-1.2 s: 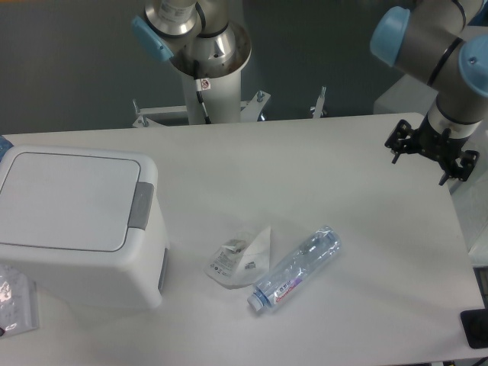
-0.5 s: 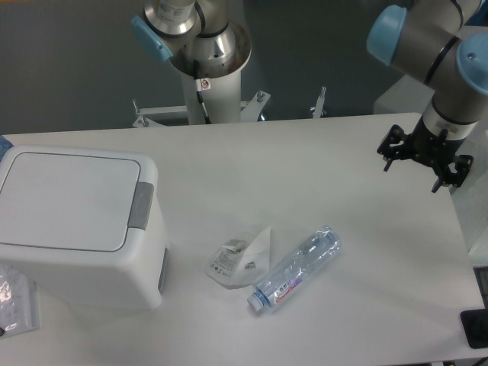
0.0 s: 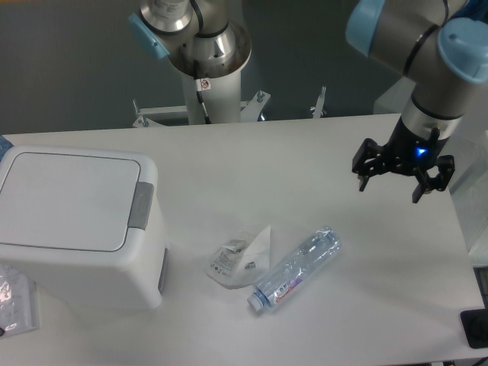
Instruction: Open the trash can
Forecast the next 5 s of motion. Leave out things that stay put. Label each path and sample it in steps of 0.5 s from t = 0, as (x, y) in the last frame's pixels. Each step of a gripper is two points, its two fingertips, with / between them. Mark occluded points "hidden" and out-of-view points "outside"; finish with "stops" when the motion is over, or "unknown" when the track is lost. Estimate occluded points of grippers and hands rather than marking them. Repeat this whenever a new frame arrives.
gripper: (413, 197)/(364, 188) (373, 215)/(319, 207) (294, 241)/(237, 223) (234, 237)/(176, 222) (204, 222)/(147, 205) (205, 226)/(150, 210) (206, 232)/(151, 215) (206, 230)/(151, 214) (202, 226)/(147, 210) (196, 230)/(141, 213) (197, 231)/(142, 215)

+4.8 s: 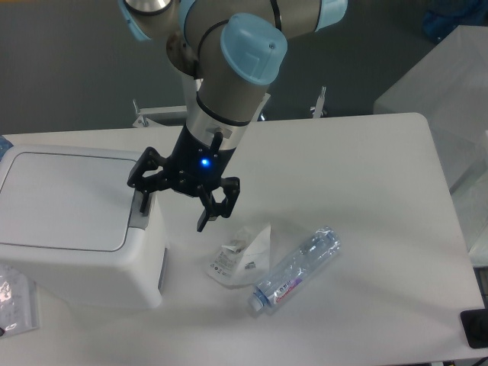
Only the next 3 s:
gripper: (196, 230)/(141, 214) (197, 232)/(142, 215) (199, 229)/(142, 212) (273, 217)/(215, 205) (336, 204)/(281, 197) (349, 182)/(301, 169) (356, 182)/(307, 168)

